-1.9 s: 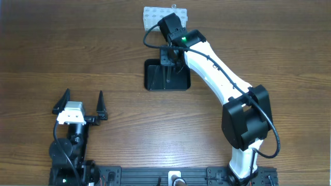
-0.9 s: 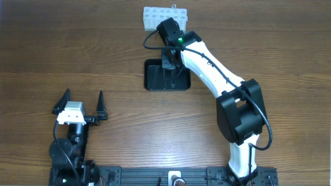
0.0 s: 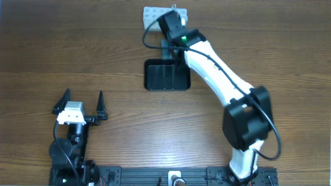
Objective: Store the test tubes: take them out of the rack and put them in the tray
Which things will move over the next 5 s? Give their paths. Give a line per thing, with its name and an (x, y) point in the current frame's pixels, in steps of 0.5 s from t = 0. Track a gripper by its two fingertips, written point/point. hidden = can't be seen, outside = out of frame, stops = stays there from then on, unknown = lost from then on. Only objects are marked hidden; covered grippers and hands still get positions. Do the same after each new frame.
robot's right gripper: (168, 47)/(181, 46) outside outside (169, 7)/(185, 5) (172, 6)/(183, 5) (171, 4)/(183, 3) (171, 2)/(183, 1) (171, 4)/(183, 3) (174, 2)/(186, 1) (177, 1)/(182, 1) (178, 1)/(181, 1)

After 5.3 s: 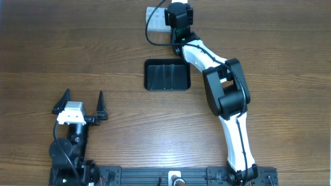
clear test tube: hidden hidden hidden (185, 52) (181, 69) (180, 77) (180, 77) (182, 76) stops
robot's right gripper: (178, 1)/(180, 1) outside outside (184, 30)/(186, 30) (182, 57)/(183, 57) (181, 61)/(184, 61) (179, 64)/(184, 65) (176, 57)/(186, 57) (235, 39)/(265, 40) (227, 78)/(259, 76) (224, 89)/(253, 87)

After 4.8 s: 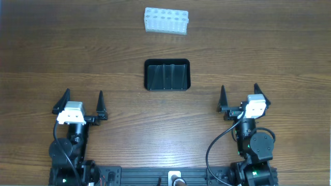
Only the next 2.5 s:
robot's right gripper: (225, 86)/(255, 84) (222, 94)/(251, 92) (229, 94)/(258, 95) stops

